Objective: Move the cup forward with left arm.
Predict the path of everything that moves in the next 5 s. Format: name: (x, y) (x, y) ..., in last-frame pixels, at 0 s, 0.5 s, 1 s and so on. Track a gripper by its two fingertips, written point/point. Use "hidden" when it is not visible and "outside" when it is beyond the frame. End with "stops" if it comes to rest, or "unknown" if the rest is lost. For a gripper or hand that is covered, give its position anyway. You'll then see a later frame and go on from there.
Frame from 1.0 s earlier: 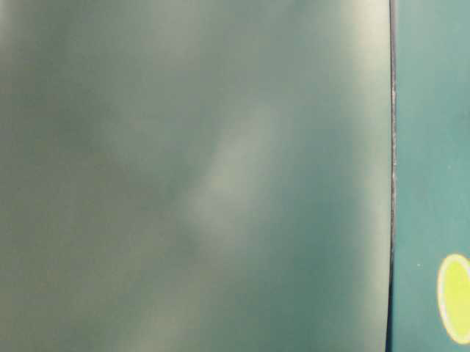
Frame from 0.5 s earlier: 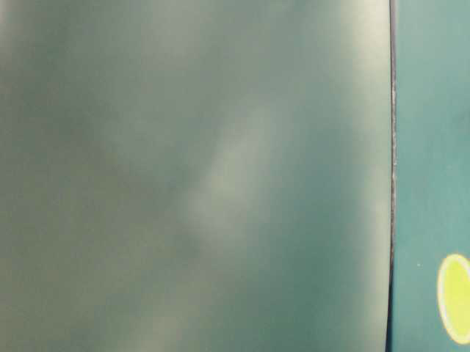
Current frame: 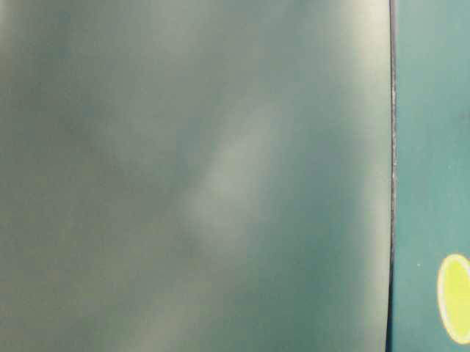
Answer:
yellow-green cup: (455, 298) (455, 298) (455, 298) (455, 295) (455, 291) (455, 288) hidden hidden hidden hidden hidden
black robot gripper: outside outside (392, 340)/(411, 351) (416, 318)/(432, 339) (441, 297)/(453, 326) (461, 279)/(469, 315) outside outside outside outside outside

